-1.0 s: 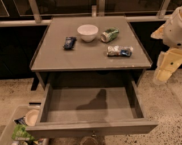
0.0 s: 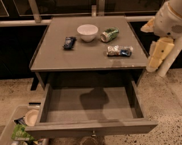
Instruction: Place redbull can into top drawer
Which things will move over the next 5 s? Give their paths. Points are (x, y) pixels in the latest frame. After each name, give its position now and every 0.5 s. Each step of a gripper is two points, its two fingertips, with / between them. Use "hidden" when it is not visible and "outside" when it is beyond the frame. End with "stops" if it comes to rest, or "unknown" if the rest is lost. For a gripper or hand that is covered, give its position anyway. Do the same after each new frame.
robot gripper: (150, 70)/(141, 29) (137, 61)/(130, 28) (132, 60)/(126, 30) (129, 61)/(124, 34) (127, 63)/(123, 38) (126, 63)/(122, 38) (124, 60)/(121, 42) (121, 58)/(120, 46) (120, 56)/(120, 47) (120, 56)/(120, 47) (122, 57)/(122, 48)

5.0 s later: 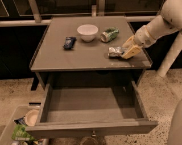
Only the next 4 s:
silver and blue Red Bull can: (121, 52) (128, 59) (135, 71) (134, 91) (128, 102) (122, 105) (119, 104) (116, 103) (115, 103)
robot gripper: (122, 57)/(122, 48) (130, 65)/(129, 54) (137, 77)/(135, 65) (136, 97)/(135, 85) (129, 107)/(128, 96) (121, 110)/(121, 100) (118, 109)/(118, 99) (115, 108)/(116, 98) (114, 108)/(114, 98)

